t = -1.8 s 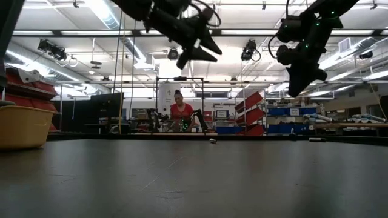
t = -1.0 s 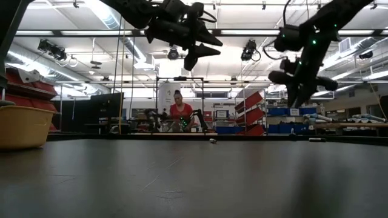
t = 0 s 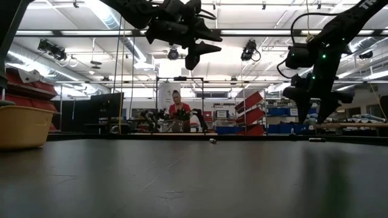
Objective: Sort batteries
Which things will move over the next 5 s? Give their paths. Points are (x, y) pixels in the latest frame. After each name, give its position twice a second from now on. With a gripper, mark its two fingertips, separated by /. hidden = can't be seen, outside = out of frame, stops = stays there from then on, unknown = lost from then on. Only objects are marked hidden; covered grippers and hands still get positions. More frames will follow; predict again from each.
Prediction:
robot's left gripper: (220, 49)/(221, 40) (220, 49)/(221, 40) (220, 50)/(221, 41) (220, 50)/(221, 41) (221, 52)/(222, 45) (222, 52)/(223, 44) (220, 56)/(221, 49) stops
robot's right gripper: (301, 123)/(318, 123) (302, 127)/(320, 129) (308, 127)/(326, 129) (312, 127)/(329, 129) (308, 123)/(325, 126) (311, 125)/(330, 126) (307, 142)/(330, 142) (301, 137)/(324, 139) (303, 136)/(325, 137) (304, 132)/(325, 133) (304, 142)/(324, 142)

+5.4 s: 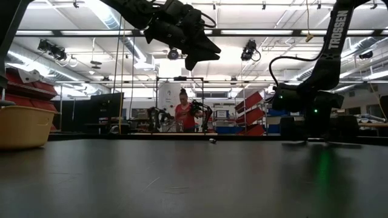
black and silver battery: (316, 140) (316, 140) (316, 140) (313, 137) (303, 128) (305, 103) hidden hidden hidden hidden hidden
robot's left gripper: (219, 58)/(220, 51) (219, 58)/(220, 51) (219, 58)/(220, 51) (219, 58)/(220, 51) (219, 58)/(220, 52) (219, 58)/(221, 50) (230, 34)/(232, 24) outside outside outside outside
robot's right gripper: (306, 142)/(323, 142) (308, 142)/(322, 143) (308, 142)/(321, 143) (305, 141)/(318, 141) (299, 131)/(312, 131) (289, 107)/(301, 112) (337, 58)/(344, 69) outside outside outside outside

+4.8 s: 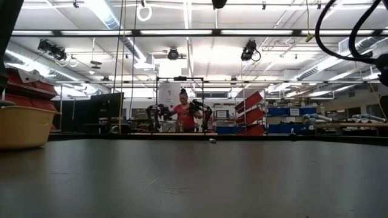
small silver-tipped battery: (213, 141) (213, 141) (213, 141) (213, 141) (213, 141) (213, 141) (213, 141) (213, 141) (213, 141) (214, 141) (219, 135)
robot's left gripper: outside outside outside (201, 5)/outside (203, 14)/(208, 7) (197, 20)/(202, 14) (187, 19)/(191, 13) (183, 16)/(186, 11) (167, 20)/(170, 14) (158, 15)/(160, 9) (158, 15)/(161, 9)
robot's right gripper: outside outside (270, 61)/(292, 80) (216, 78)/(228, 93) (212, 99)/(222, 104) (202, 117)/(211, 121) (204, 123)/(214, 127) (203, 126)/(214, 128) (205, 141)/(216, 142) (218, 147)/(218, 147) (220, 138)/(220, 138)

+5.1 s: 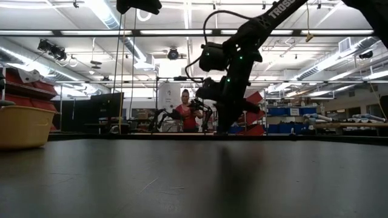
small silver-tipped battery: (221, 134) (230, 105) (287, 62) hidden hidden hidden hidden hidden hidden hidden hidden
robot's left gripper: (158, 15)/(161, 9) (160, 16)/(163, 11) (189, 16)/(191, 10) (196, 18)/(197, 12) (190, 29)/(193, 23) (189, 29)/(193, 23) (184, 17)/(187, 11) (158, 24)/(159, 22) (130, 26)/(130, 25) (113, 27)/(113, 26) (110, 26)/(110, 25)
robot's right gripper: (221, 134)/(221, 134) (230, 105)/(230, 105) (285, 65)/(285, 65) outside outside outside outside (364, 32)/(365, 34) (324, 16)/(324, 16) (319, 32)/(319, 32) (288, 33)/(288, 33)

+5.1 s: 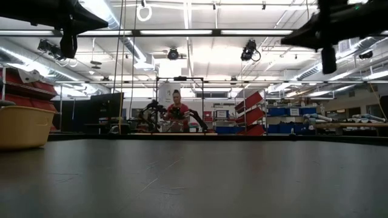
robot's left gripper: (110, 27)/(110, 26) (109, 27)/(109, 26) (109, 27)/(109, 26) (109, 28)/(109, 27) (108, 34)/(108, 33) (108, 36)/(108, 35) (103, 51)/(103, 50) (98, 64)/(98, 63) (98, 64)/(98, 64) (98, 64)/(98, 64) (96, 81)/(96, 81)
robot's right gripper: (282, 41)/(282, 41) (255, 54)/(255, 54) (270, 41)/(270, 41) (287, 44)/(287, 44) (296, 53)/(296, 53) (296, 52)/(296, 52) (295, 71)/(295, 71) (294, 64)/(294, 64) (295, 57)/(295, 57) (295, 58)/(295, 58) (295, 68)/(295, 68)

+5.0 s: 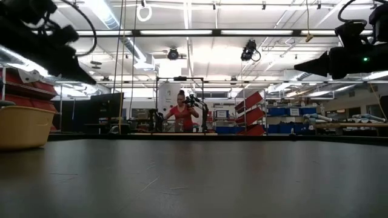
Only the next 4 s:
robot's left gripper: (96, 81)/(96, 81) (100, 102)/(100, 102) (99, 113)/(99, 113) stops
robot's right gripper: (295, 68)/(295, 68) (294, 76)/(294, 76) (293, 79)/(293, 79) stops

